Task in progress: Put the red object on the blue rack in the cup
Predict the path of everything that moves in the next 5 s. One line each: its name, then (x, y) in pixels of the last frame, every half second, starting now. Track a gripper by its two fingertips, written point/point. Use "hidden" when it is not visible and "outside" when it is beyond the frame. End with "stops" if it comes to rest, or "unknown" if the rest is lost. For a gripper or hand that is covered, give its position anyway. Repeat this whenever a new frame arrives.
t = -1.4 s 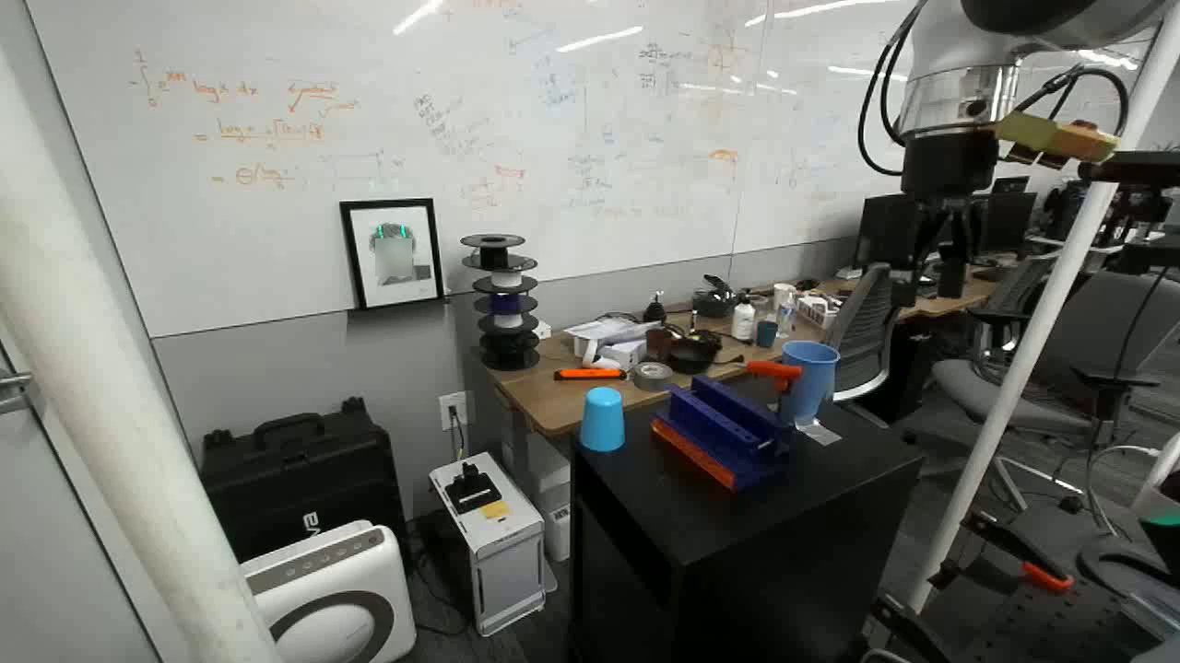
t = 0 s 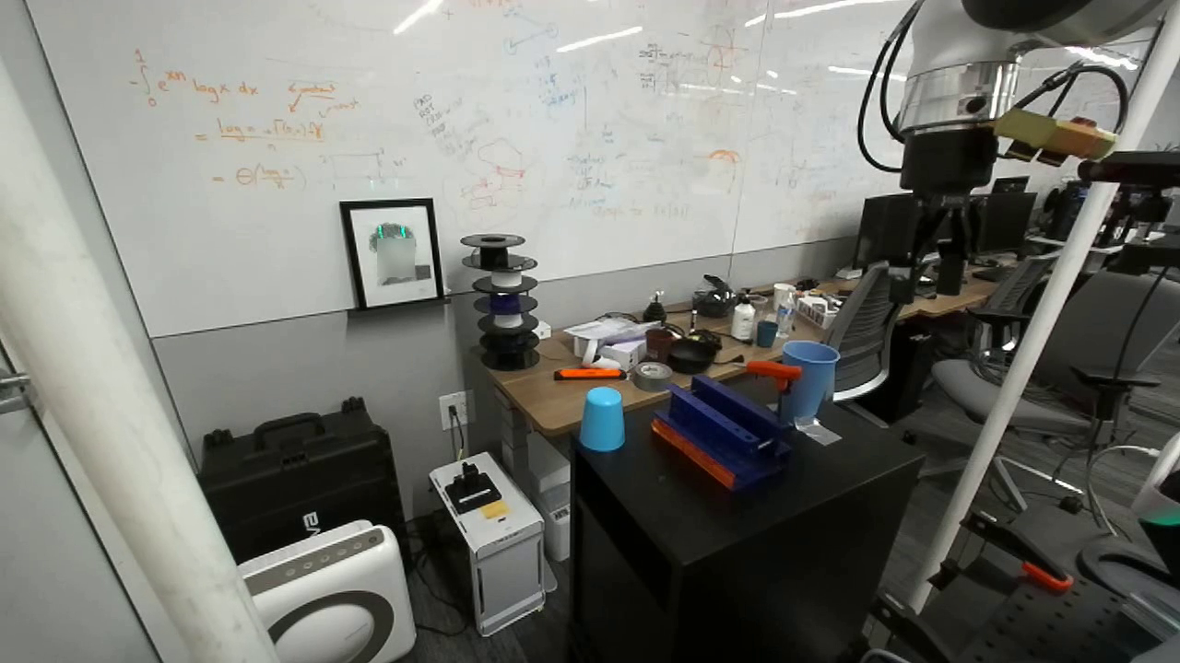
red T-handle hex key: (776, 387) (776, 387) (776, 387) (776, 387) (776, 387) (776, 387) (778, 387) (782, 388) (783, 387) (779, 372) (782, 333)
gripper: (946, 294)/(903, 303) (946, 294)/(903, 303) (946, 294)/(903, 303) (946, 294)/(903, 303) (928, 285)/(891, 305) (846, 285)/(813, 306) (813, 325)/(784, 345) (802, 374)/(778, 394) (785, 396)/(777, 403) (767, 384)/(765, 386) (769, 346)/(767, 348)

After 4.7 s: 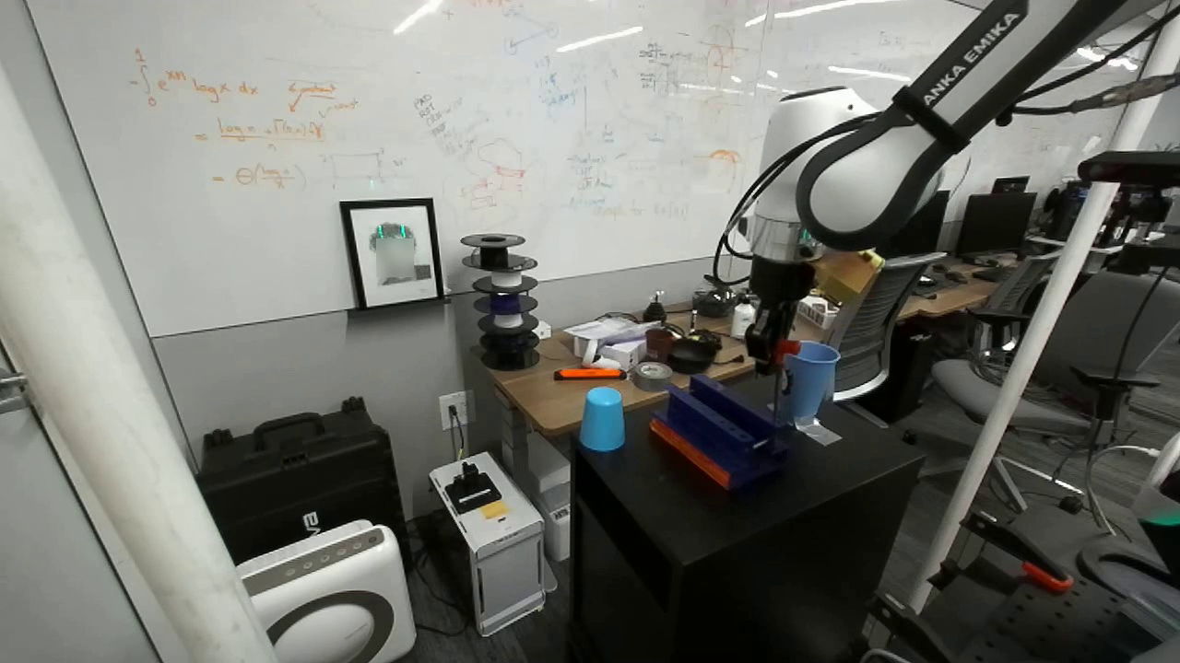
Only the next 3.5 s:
red T-handle hex key: (776, 363) (789, 301) (809, 232) (833, 224) (811, 275) (808, 306) (789, 341) (783, 349)
gripper: (764, 371)/(762, 373) (773, 310)/(770, 313) (798, 225)/(795, 227) (825, 228)/(822, 229) (802, 279)/(799, 280) (799, 312)/(796, 313) (803, 312)/(788, 316) (816, 275)/(783, 284)

